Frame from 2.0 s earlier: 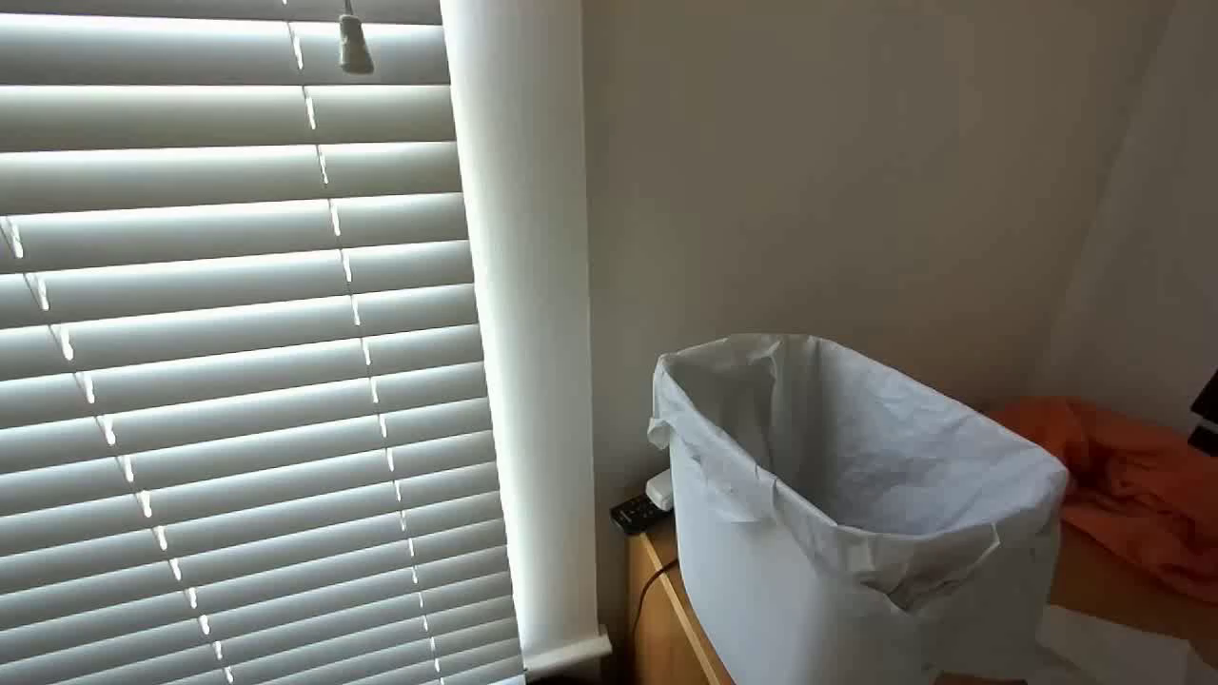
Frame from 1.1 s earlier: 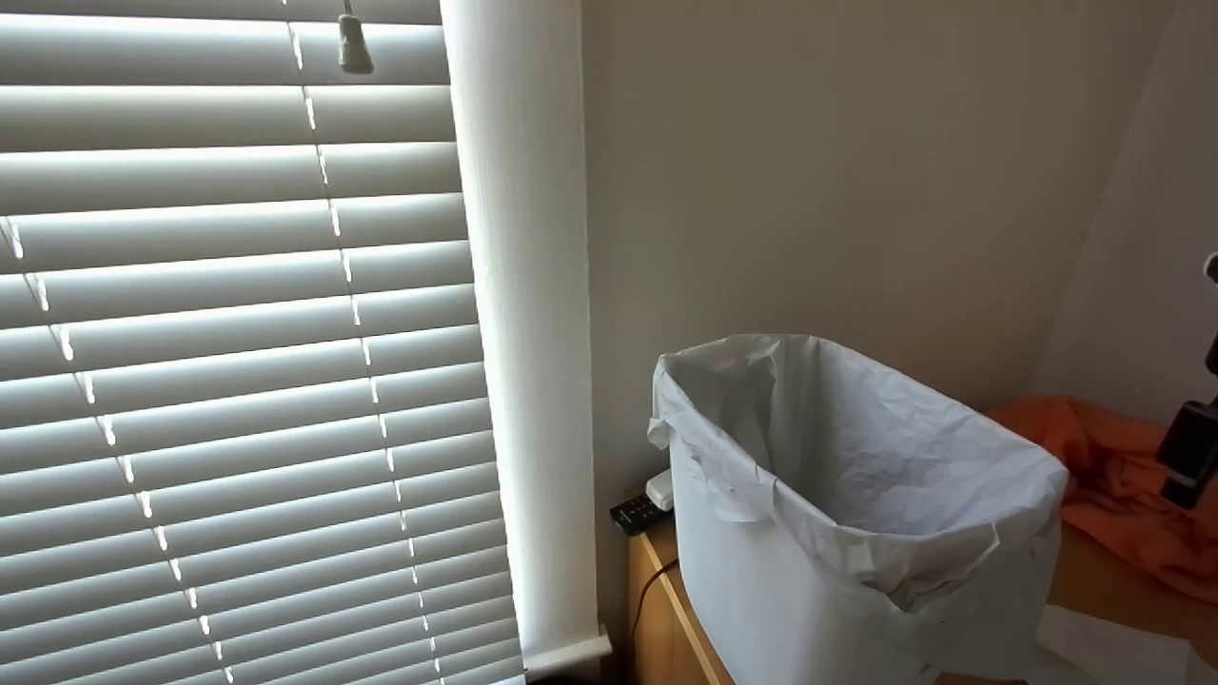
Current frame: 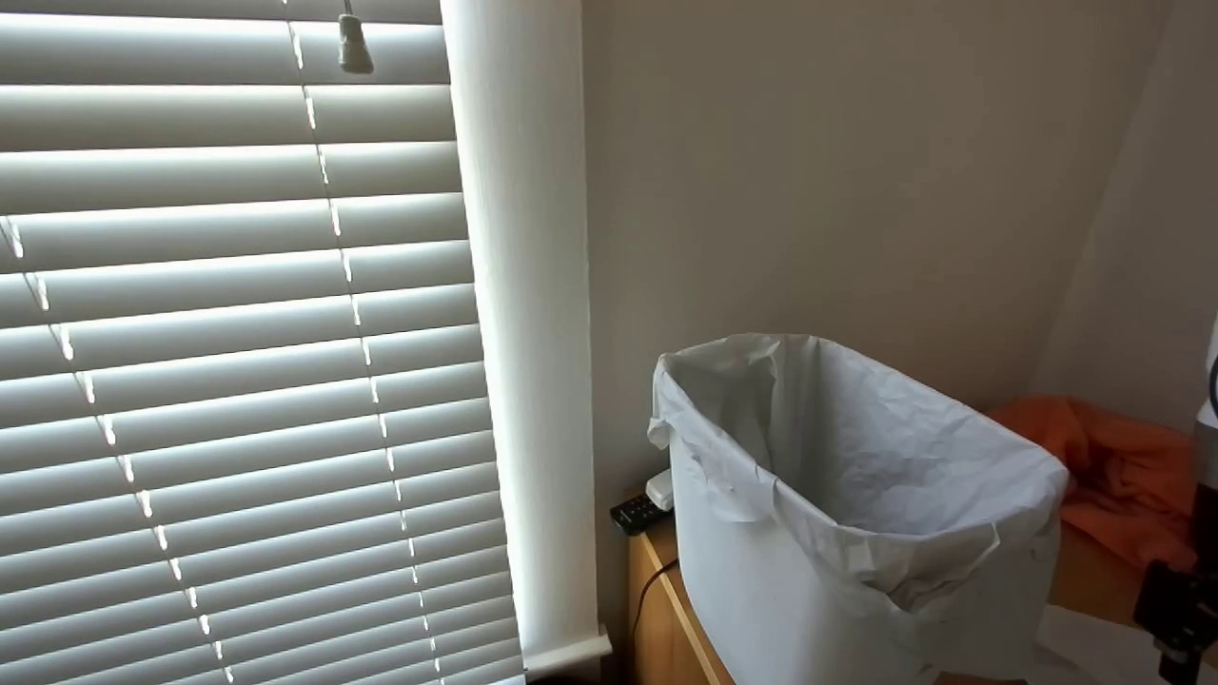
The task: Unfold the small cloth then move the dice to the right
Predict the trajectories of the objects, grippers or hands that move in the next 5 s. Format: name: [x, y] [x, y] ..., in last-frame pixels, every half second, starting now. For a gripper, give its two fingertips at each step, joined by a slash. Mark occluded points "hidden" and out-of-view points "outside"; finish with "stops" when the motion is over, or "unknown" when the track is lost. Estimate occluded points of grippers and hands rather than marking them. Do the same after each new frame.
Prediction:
small white cloth: [1111, 662] [1111, 662] [1111, 662] [1111, 662] [1111, 662] [1111, 662] [1113, 658] [1116, 650] [1117, 637] [1110, 634] [1108, 631]
gripper: outside outside outside outside outside outside [1139, 683]/[1139, 683] [1138, 635]/[1137, 635] [1118, 574]/[1118, 574] [1112, 550]/[1085, 551] [1123, 550]/[1051, 551]

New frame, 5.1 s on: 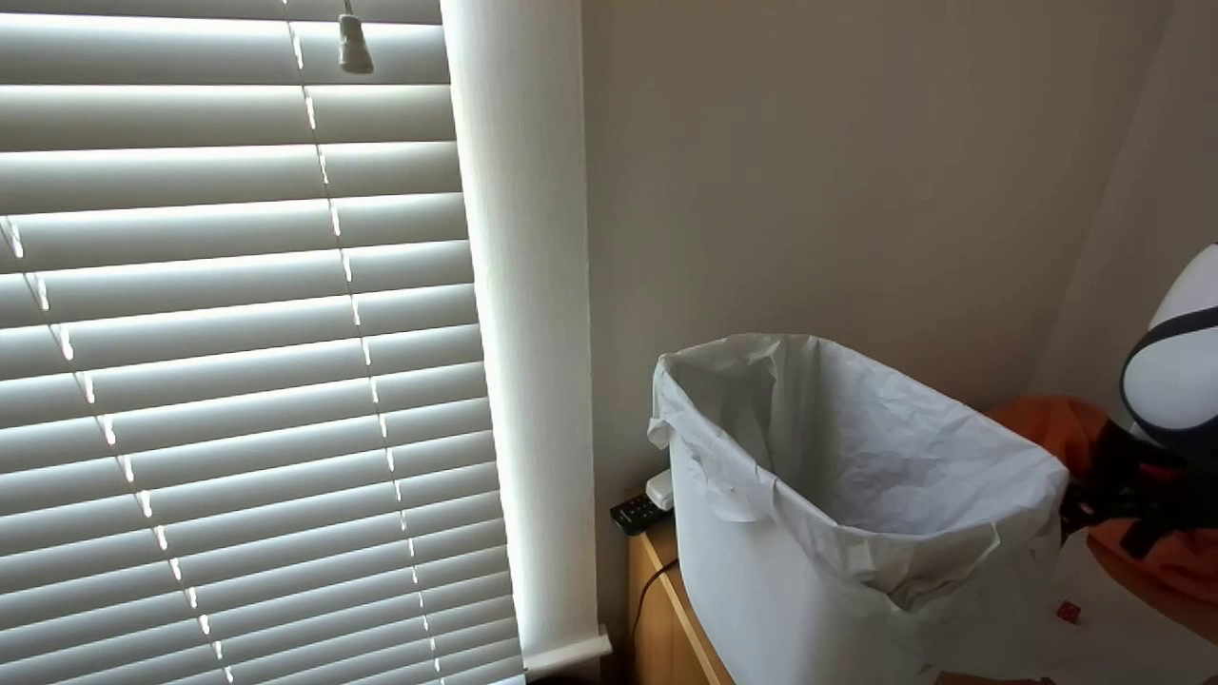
red dice: [1068, 611] [1068, 611] [1068, 611] [1068, 611] [1068, 611] [1069, 611] [1072, 611] [1065, 602] [1073, 551] [1105, 537] [1158, 563]
gripper: [1126, 553]/[1047, 554] [1142, 548]/[1061, 552] [1141, 584]/[1059, 587] [1138, 615]/[1045, 600] [1107, 613]/[1045, 598] [1106, 617]/[1042, 600] [1080, 612]/[1058, 607] [1075, 604]/[1053, 598] [1080, 553]/[1058, 548] [1127, 545]/[1104, 539] [1183, 580]/[1158, 574]

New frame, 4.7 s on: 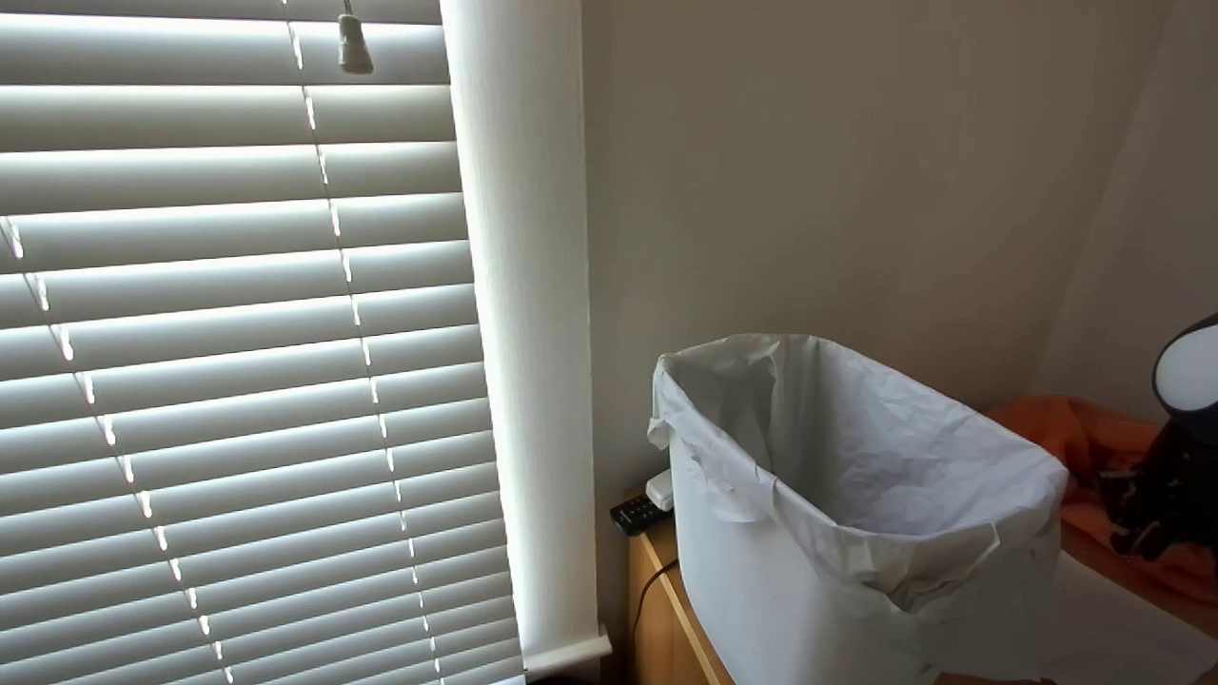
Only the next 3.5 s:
red dice: [1123, 542] [1180, 577] [1198, 600] [1210, 615] hidden hidden hidden hidden
gripper: [1142, 556]/[1119, 550] [1213, 597]/[1187, 591] outside/[1199, 623] outside/[1216, 631] outside/[1212, 627] outside/[1195, 570] outside unknown

